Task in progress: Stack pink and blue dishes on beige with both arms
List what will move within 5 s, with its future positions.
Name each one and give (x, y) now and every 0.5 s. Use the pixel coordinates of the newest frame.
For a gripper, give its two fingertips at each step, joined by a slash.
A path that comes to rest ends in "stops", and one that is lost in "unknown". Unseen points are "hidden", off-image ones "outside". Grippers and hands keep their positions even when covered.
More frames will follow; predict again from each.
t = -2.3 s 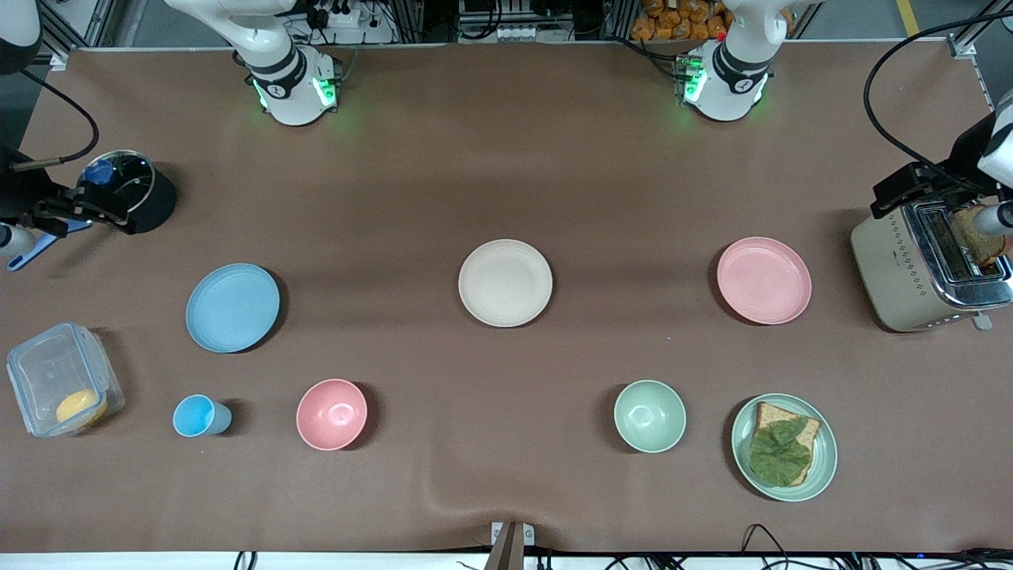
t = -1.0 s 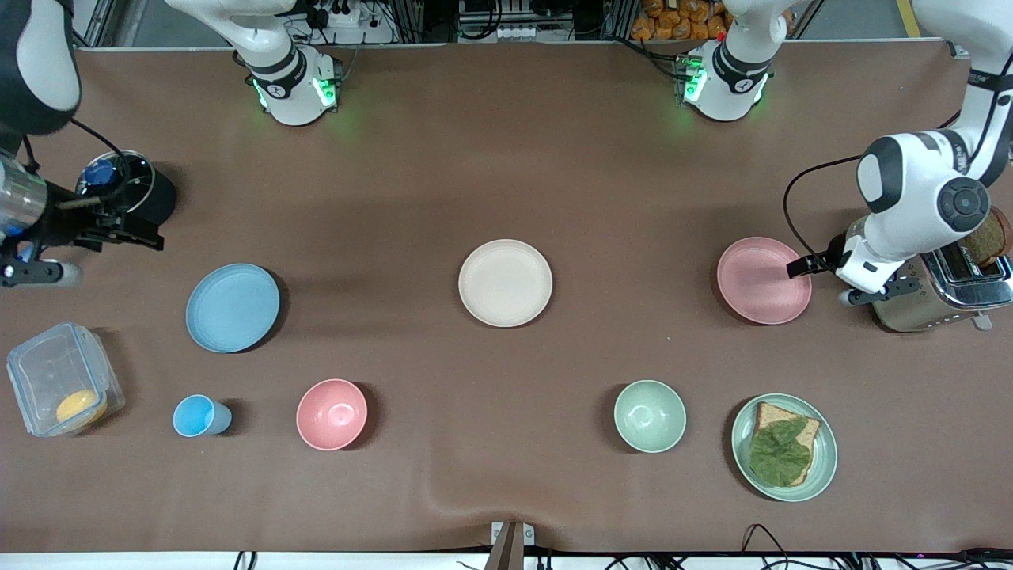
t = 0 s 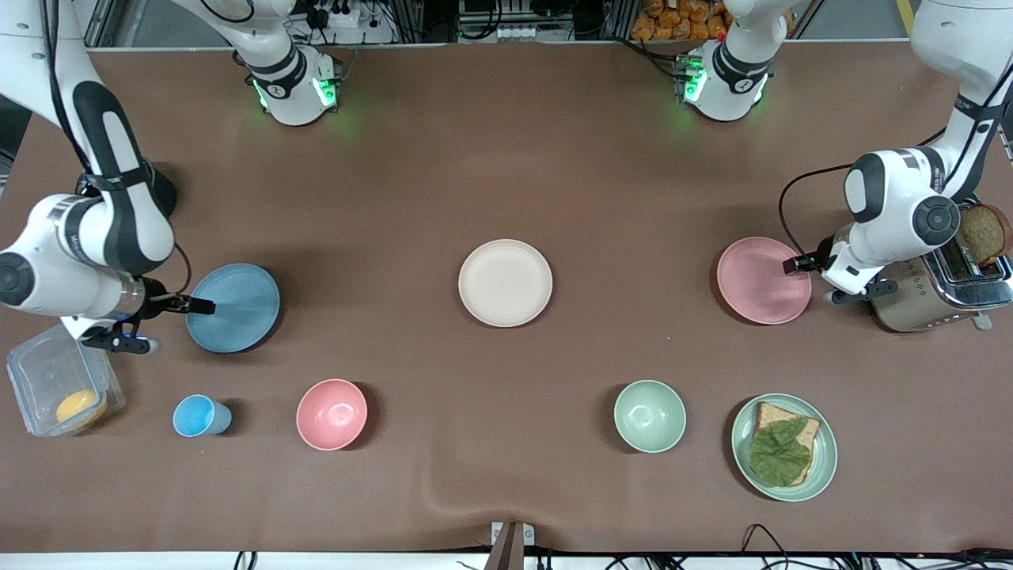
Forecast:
pink plate: (765, 280) (759, 278) (754, 280) (705, 281) (608, 279) (541, 279) (514, 291) (508, 294) (504, 293) (501, 290) (502, 285)
blue plate: (233, 307) (233, 307) (233, 307) (237, 307) (240, 307) (237, 305) (273, 296) (329, 285) (386, 274) (410, 271) (399, 275)
robot's left gripper: (788, 271)/(815, 265) (799, 269)/(800, 269) (801, 271)/(802, 271) (754, 267)/(756, 266) (656, 259)/(658, 258) (573, 255)/(575, 254) (553, 268)/(554, 267) (537, 270)/(538, 269) (535, 268)/(537, 267) (534, 265)/(535, 264) (534, 260)/(535, 259)
robot's right gripper: (172, 303)/(212, 308) (177, 302)/(215, 305) (185, 302)/(218, 303) (199, 304)/(206, 304) (198, 308)/(201, 308) (178, 306)/(180, 306) (222, 296)/(224, 296) (323, 301)/(325, 300) (364, 279)/(366, 278) (361, 279)/(363, 278) (352, 282)/(354, 281)

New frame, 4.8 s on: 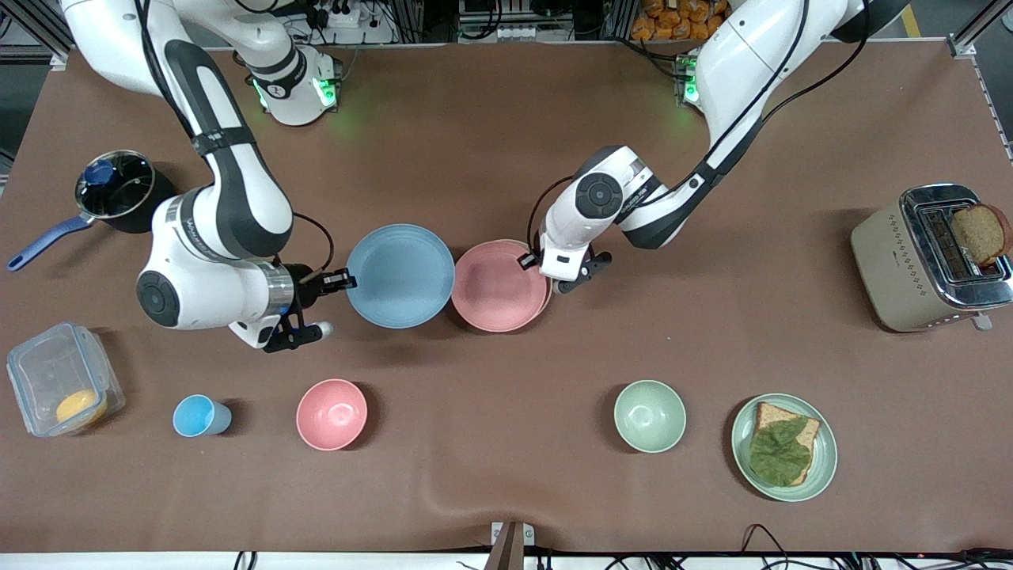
blue plate: (399, 275) (400, 275) (402, 275) (404, 275) (442, 274) (477, 276) (504, 277) stops
robot's left gripper: (533, 261)/(534, 260) (540, 258)/(541, 257) (543, 255)/(545, 254) (564, 275)/(592, 256) (748, 268)/(800, 244) (834, 218)/(895, 197) (850, 219)/(913, 202) (845, 215)/(908, 199) (840, 214)/(902, 199) (839, 214)/(901, 199) (850, 211)/(914, 201)
robot's right gripper: (352, 282)/(354, 281) (352, 281)/(355, 281) (353, 281)/(355, 281) (353, 281)/(355, 280) (403, 274)/(405, 273) (430, 274)/(433, 274) (459, 271)/(461, 271) (461, 271)/(465, 271) (441, 273)/(468, 272) (328, 295)/(369, 294) (260, 286)/(308, 282)

